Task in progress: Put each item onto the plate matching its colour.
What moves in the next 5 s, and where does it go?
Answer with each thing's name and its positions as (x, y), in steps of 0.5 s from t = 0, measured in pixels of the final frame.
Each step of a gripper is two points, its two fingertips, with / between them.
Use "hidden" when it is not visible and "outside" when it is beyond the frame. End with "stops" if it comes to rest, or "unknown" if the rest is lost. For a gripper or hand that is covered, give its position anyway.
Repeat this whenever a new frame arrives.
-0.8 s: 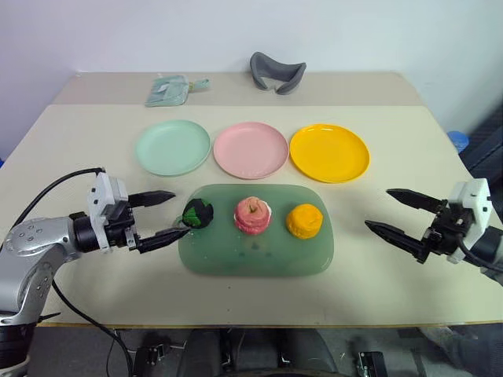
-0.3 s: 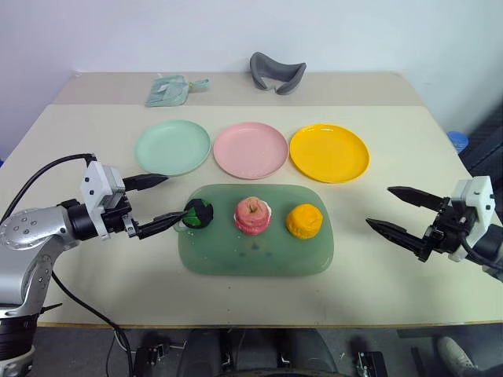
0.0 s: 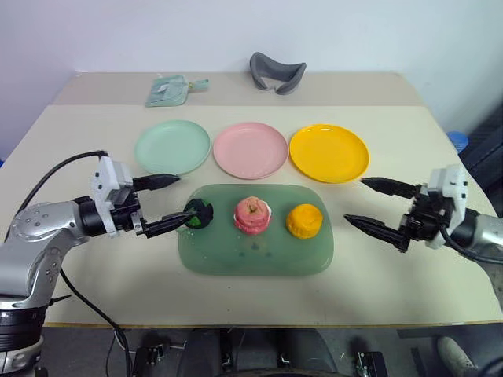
green and black ball: (198, 214) (199, 214) (199, 209) (182, 161) (172, 136) (175, 140) stops
pink apple-like item: (252, 215) (253, 215) (254, 215) (256, 214) (256, 214) (258, 214) (259, 213) (267, 209) (270, 192) (266, 170) (262, 148)
left gripper: (181, 178)/(198, 212) (187, 184)/(206, 213) (197, 191)/(210, 211) (180, 151)/(193, 163) (167, 128)/(186, 131) (207, 156)/(224, 174) (246, 183)/(253, 216) (265, 187)/(271, 218) (263, 179)/(271, 208) (247, 168)/(258, 199) (231, 156)/(245, 189)
right gripper: (360, 180)/(343, 216) (318, 168)/(309, 208) (301, 162)/(295, 204) (300, 157)/(292, 198) (299, 150)/(289, 191) (305, 164)/(294, 203) (340, 195)/(324, 232) (359, 203)/(340, 239) (350, 197)/(330, 232) (335, 192)/(316, 225) (319, 188)/(302, 219)

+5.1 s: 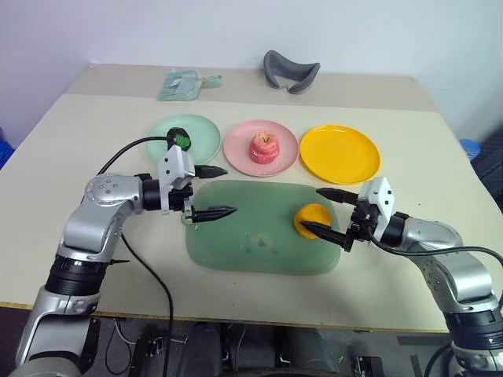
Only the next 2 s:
yellow round item: (313, 221) (311, 219) (314, 177) (323, 152) (322, 152)
left gripper: (228, 172)/(238, 209) (217, 190)/(222, 233) (214, 188)/(221, 233) (210, 164)/(232, 201) (203, 163)/(229, 196)
right gripper: (315, 190)/(299, 222) (307, 194)/(295, 220) (308, 157)/(296, 180) (319, 136)/(302, 151) (323, 117)/(303, 141)

